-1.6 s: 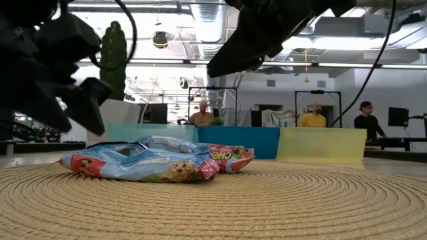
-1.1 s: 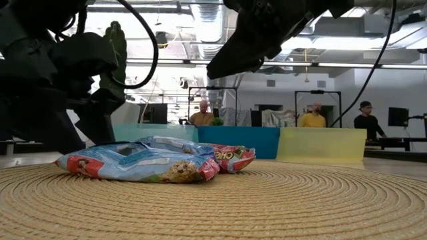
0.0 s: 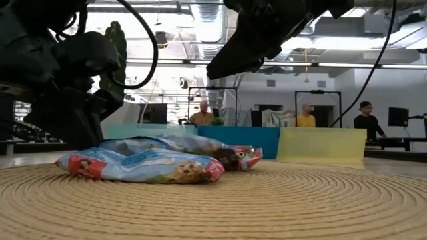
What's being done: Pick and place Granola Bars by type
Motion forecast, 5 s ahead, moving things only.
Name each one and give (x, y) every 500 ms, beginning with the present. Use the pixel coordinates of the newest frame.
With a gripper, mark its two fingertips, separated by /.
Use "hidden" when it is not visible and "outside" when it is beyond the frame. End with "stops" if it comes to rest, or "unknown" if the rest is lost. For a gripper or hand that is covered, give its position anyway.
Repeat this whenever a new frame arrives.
blue and orange granola bar: (127, 149) (141, 84) (155, 18) (164, 6) (172, 8) (174, 8) (174, 10) (185, 23) (216, 51) (243, 66) (255, 69)
robot's left gripper: (99, 158)/(97, 158) (114, 105)/(114, 105) (150, 19)/(150, 19) (160, 12)/(160, 12) (165, 15)/(165, 15) (166, 16)/(166, 16) (166, 20)/(165, 15) (165, 34)/(161, 19) (162, 46)/(160, 33) (160, 52)/(159, 40) (159, 52)/(158, 41)
robot's right gripper: (212, 71)/(212, 75) (217, 71)/(216, 76) (210, 23)/(209, 30) outside/(194, 10) outside outside outside (191, 5)/(192, 8) (216, 47)/(219, 47) (245, 59)/(249, 57) (250, 63)/(254, 61)

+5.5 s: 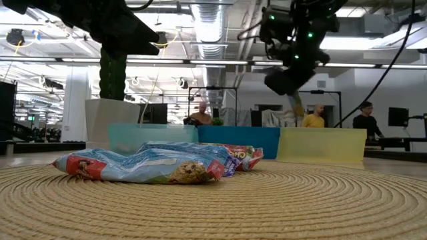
blue and orange granola bar: (294, 99) (303, 105) (308, 115) (312, 124) (314, 128) (314, 134) (315, 147) hidden hidden hidden hidden
robot's right gripper: (288, 94)/(291, 92) (298, 93)/(302, 92) (300, 108)/(303, 107) (307, 115)/(311, 116) (310, 116)/(314, 117) (309, 129)/(313, 130) (310, 141)/(314, 142) (307, 140)/(319, 141) (291, 119)/(301, 122) (278, 75)/(280, 82) (296, 41)/(288, 51)

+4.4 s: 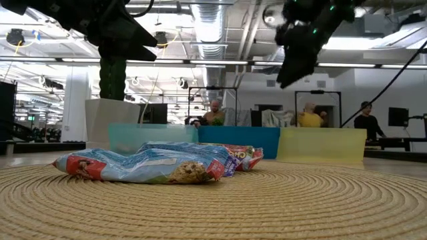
robot's left gripper: (156, 58)/(157, 46) (157, 57)/(158, 44) (158, 55)/(160, 40) (159, 53)/(162, 38) (159, 54)/(162, 39) (158, 55)/(162, 40) (158, 55)/(162, 39) (158, 55)/(161, 39) (158, 49)/(154, 31) (148, 60)/(137, 49) (167, 57)/(154, 50)
robot's right gripper: (278, 84)/(282, 89) (290, 46)/(285, 56) (323, 18)/(307, 33) outside/(334, 19) (384, 3)/(351, 23) (381, 19)/(350, 36) (358, 59)/(337, 69) (361, 83)/(340, 90) stops

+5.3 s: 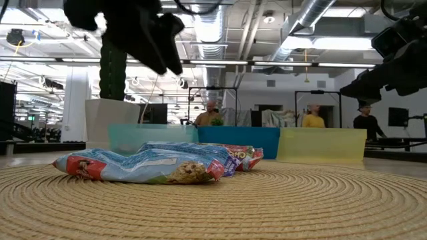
blue and red granola bar: (217, 157) (217, 157) (217, 157) (217, 157) (215, 156) (226, 117) (242, 68) (257, 18) (250, 25) (228, 47) (200, 71)
robot's left gripper: (180, 73)/(165, 73) (192, 101)/(180, 110) (206, 135)/(191, 148) (203, 143)/(187, 157) (194, 151)/(187, 156) (192, 153)/(192, 153) (240, 117)/(240, 117) (263, 18)/(263, 18) (240, 21)/(240, 21) (222, 56)/(222, 56) (192, 68)/(192, 68)

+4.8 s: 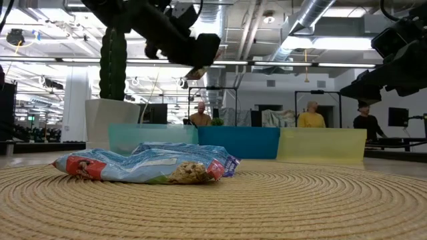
blue and red granola bar: (206, 63) (193, 84) (178, 108) (160, 134) (157, 139) hidden hidden hidden hidden hidden hidden
robot's left gripper: (202, 66)/(202, 66) (189, 73)/(189, 73) (176, 107)/(176, 107) (168, 128)/(168, 128) (164, 131)/(164, 131) (165, 133)/(165, 133) (161, 134)/(170, 132) (194, 114)/(200, 113) (230, 60)/(233, 59) (237, 41)/(236, 39) (197, 62)/(185, 63)

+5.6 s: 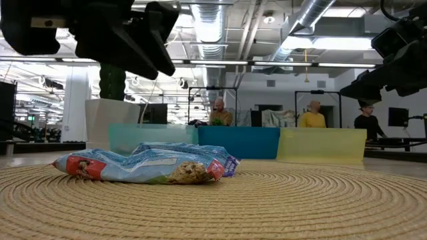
blue and red granola bar: (139, 167) (139, 167) (139, 167) (139, 167) (139, 167) (143, 166) (141, 163) (195, 135) (297, 5) (300, 7) (310, 17)
blue and purple granola bar: (185, 159) (185, 159) (185, 159) (185, 159) (185, 159) (187, 159) (189, 159) (196, 159) stops
robot's left gripper: (173, 71)/(158, 75) (177, 102)/(161, 106) (172, 120)/(149, 122) (170, 131)/(142, 131) (161, 159)/(124, 168) (162, 175)/(133, 187) (151, 180)/(144, 183) (205, 150)/(201, 151) outside outside (307, 34)/(310, 34)

